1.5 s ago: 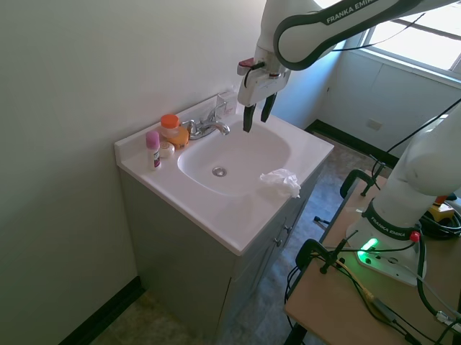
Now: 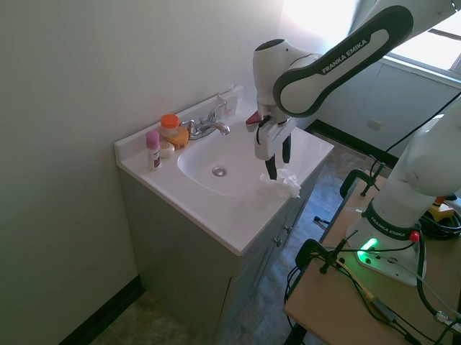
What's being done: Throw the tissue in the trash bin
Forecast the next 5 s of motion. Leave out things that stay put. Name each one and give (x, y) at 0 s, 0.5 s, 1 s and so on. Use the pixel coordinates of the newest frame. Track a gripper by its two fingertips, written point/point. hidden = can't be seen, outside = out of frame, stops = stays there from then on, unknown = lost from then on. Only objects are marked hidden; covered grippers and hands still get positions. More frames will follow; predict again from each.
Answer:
crumpled white tissue: (282, 182) (283, 183) (285, 184) (286, 184) (286, 158) (286, 111) (292, 92) (296, 101) hidden hidden hidden
robot gripper: (274, 179)/(286, 162) (274, 188)/(286, 171) (275, 190)/(285, 177) (277, 186)/(283, 177) (279, 157)/(284, 152) (282, 109)/(287, 106) (290, 89)/(293, 88) (293, 99)/(297, 99) (290, 106)/(296, 107) (287, 113)/(295, 114) (285, 117)/(294, 118)

